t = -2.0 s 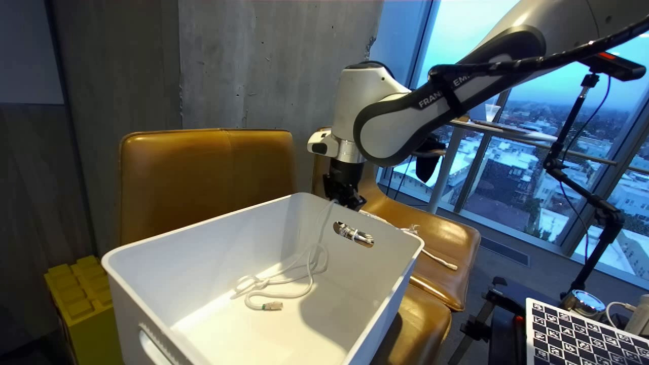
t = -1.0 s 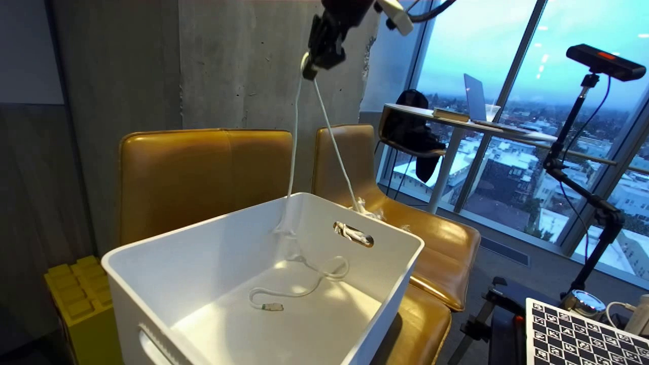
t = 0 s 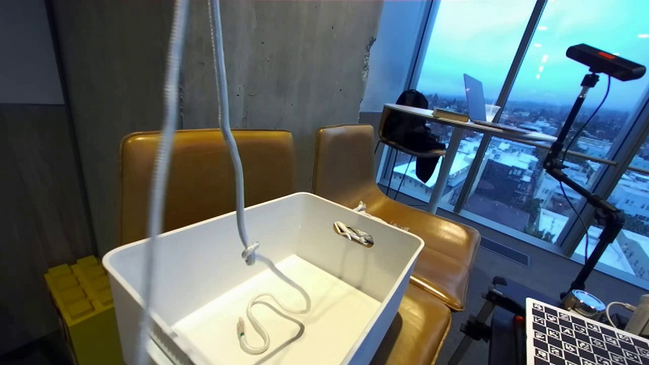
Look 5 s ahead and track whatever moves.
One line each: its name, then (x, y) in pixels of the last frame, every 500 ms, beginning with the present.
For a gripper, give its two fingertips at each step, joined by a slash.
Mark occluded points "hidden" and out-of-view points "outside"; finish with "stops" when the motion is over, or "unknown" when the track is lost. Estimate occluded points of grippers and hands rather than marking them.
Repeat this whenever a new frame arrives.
white knotted cable: (211, 142) (296, 156) (319, 179) (327, 201) (324, 219) (323, 242) (320, 271) (313, 300) (310, 309) stops
gripper: outside outside outside outside (341, 8)/(341, 8) (345, 68)/(344, 68) (347, 133)/(347, 133) (356, 140)/(347, 141) (395, 141)/(385, 143) (403, 161)/(395, 166) (390, 190)/(382, 201)

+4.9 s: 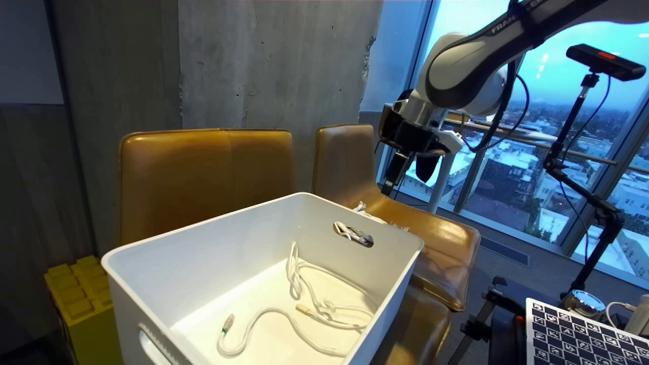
gripper: (394, 184)/(386, 194) (377, 199)/(369, 213) (361, 207)/(352, 222) (352, 214)/(344, 229) (351, 223)/(344, 237) (345, 225)/(338, 240) (348, 221)/(340, 238) (373, 204)/(367, 219) (374, 211)/(370, 225) (377, 222)/(373, 237) (371, 215)/(368, 229)

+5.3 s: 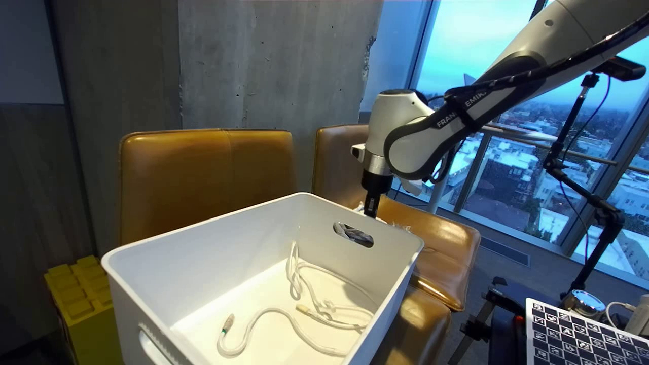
gripper: (368, 220)/(367, 228) (368, 223)/(366, 233) (367, 220)/(364, 235) (366, 225)/(364, 237) (364, 230)/(364, 231) (363, 228)/(362, 234) (362, 229)/(362, 232) (361, 227)/(360, 235) (361, 226)/(360, 237) (360, 227)/(359, 237) (360, 231)/(360, 232)

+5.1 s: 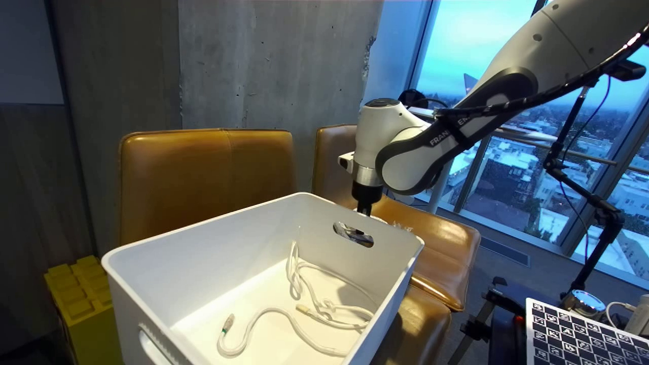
thin white frayed rope: (372, 232) (360, 213) (349, 195) (311, 151) (282, 152) (343, 165) (360, 201) (342, 198) (321, 203) (288, 257) (276, 278)
gripper: (360, 231)/(360, 232) (357, 218)/(357, 219) (344, 157)/(344, 158) (318, 91)/(318, 92) (298, 83)/(298, 85) (380, 44)/(382, 45) (393, 103)/(394, 104) (359, 126)/(359, 127) (324, 127)/(324, 128) (328, 134)/(324, 142) (372, 146)/(366, 158)

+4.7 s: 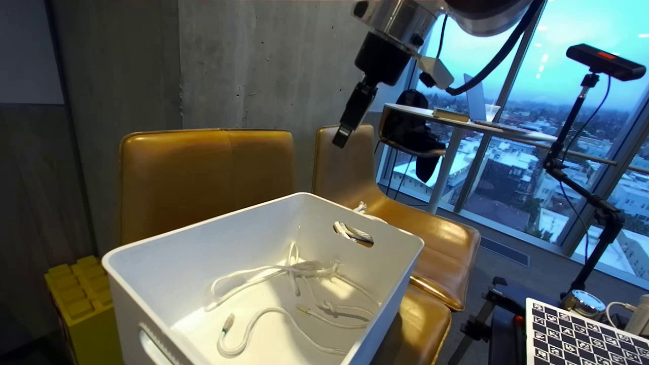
gripper: (342, 135)/(337, 145) (381, 156)/(375, 169) (391, 189)/(385, 203) (394, 200)/(387, 214) (385, 207)/(376, 220) (375, 214)/(365, 227) (368, 215)/(358, 227) (366, 218)/(357, 229) (369, 224)/(359, 235) (367, 229)/(361, 236) (362, 229)/(360, 231)

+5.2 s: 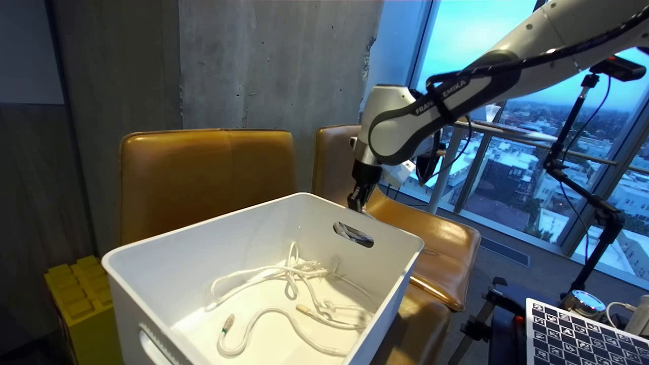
thick white twisted rope: (358, 222) (345, 196) (329, 191) (335, 223) (328, 227) (285, 155) (258, 138) (212, 182) (284, 219) (287, 249) (282, 284)
gripper: (356, 216)/(355, 217) (333, 169)/(332, 171) (313, 162)/(312, 165) (331, 237)/(332, 246) (331, 232)/(331, 242) (264, 68)/(261, 70) outside outside (332, 97)/(330, 99) (337, 114)/(332, 118) (371, 119)/(359, 127)

